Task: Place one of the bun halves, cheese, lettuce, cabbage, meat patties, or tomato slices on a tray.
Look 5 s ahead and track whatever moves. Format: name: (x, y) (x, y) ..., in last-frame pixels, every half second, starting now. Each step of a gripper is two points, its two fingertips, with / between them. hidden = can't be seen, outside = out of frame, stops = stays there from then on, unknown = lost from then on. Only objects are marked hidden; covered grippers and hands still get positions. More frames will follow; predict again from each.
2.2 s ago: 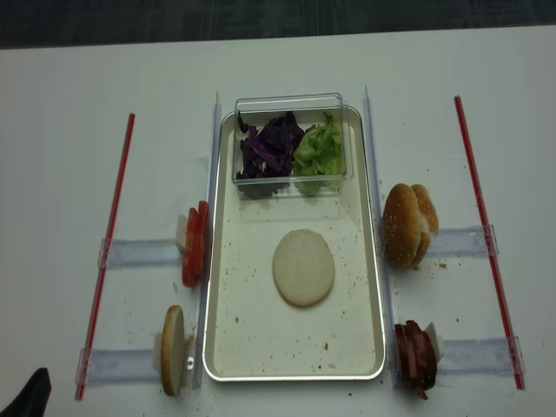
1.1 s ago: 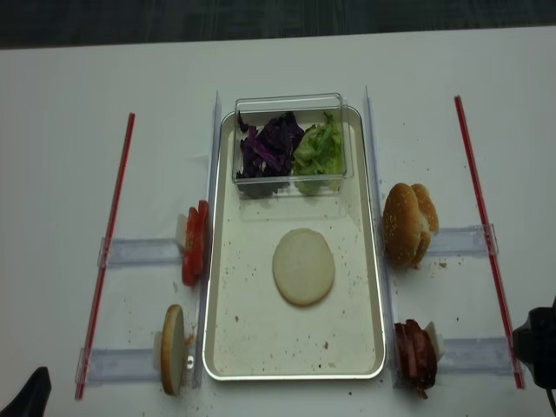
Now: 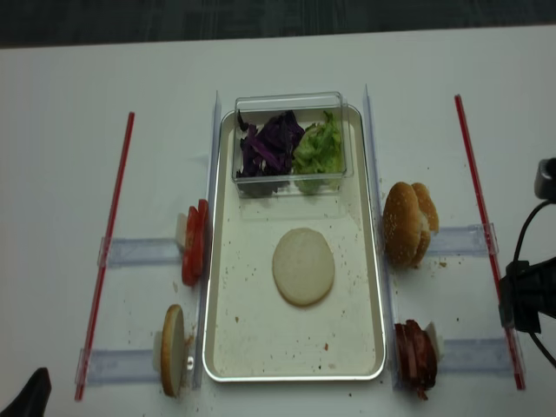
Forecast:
robot's right gripper: (540, 315)/outside (517, 236)/outside (484, 159)/(543, 157) (469, 124)/(524, 122) (444, 120)/(499, 121) (367, 127)/(417, 122) (297, 136)/(345, 128) (284, 147)/(328, 141) (279, 136)/(314, 131) (285, 143)/(313, 139) (291, 150)/(313, 146)

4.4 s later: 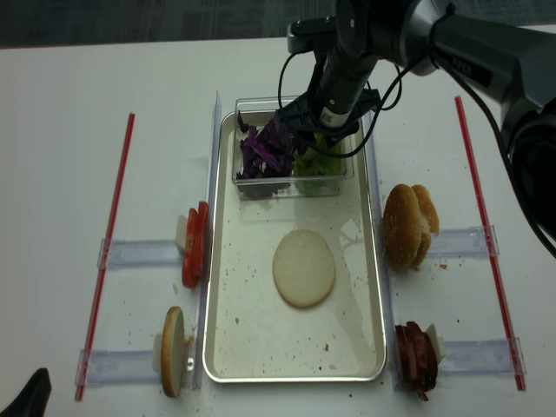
green lettuce leaf: (312, 149) (312, 149) (311, 150) (311, 150) (310, 142) (307, 116) (307, 100) (314, 117) (315, 209) (302, 251) (299, 267)
robot's right gripper: (282, 144)/(313, 140) (289, 148)/(313, 143) (292, 150)/(312, 146) (300, 149)/(303, 148) (298, 135)/(301, 135) (293, 105)/(297, 104) (296, 85)/(300, 84) (309, 97)/(312, 96) (293, 204)/(297, 203) (270, 231)/(273, 229) (273, 254)/(276, 252)

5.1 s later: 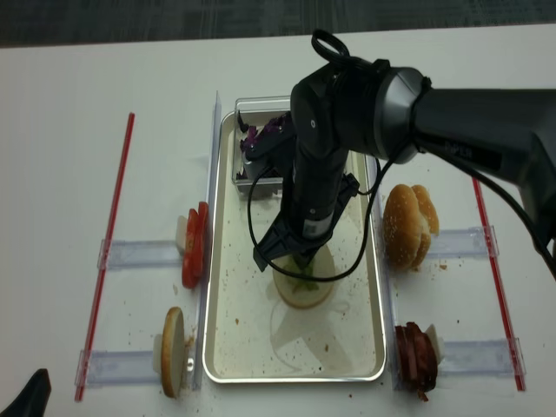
robot's right gripper: (273, 256)/(276, 254) (260, 270)/(301, 243) (254, 248)/(302, 216) (234, 195)/(286, 162) (356, 115)/(411, 102) (492, 87)/(551, 88) (496, 105)/(554, 106) (503, 197)/outside (525, 286)/outside (552, 328)/outside outside

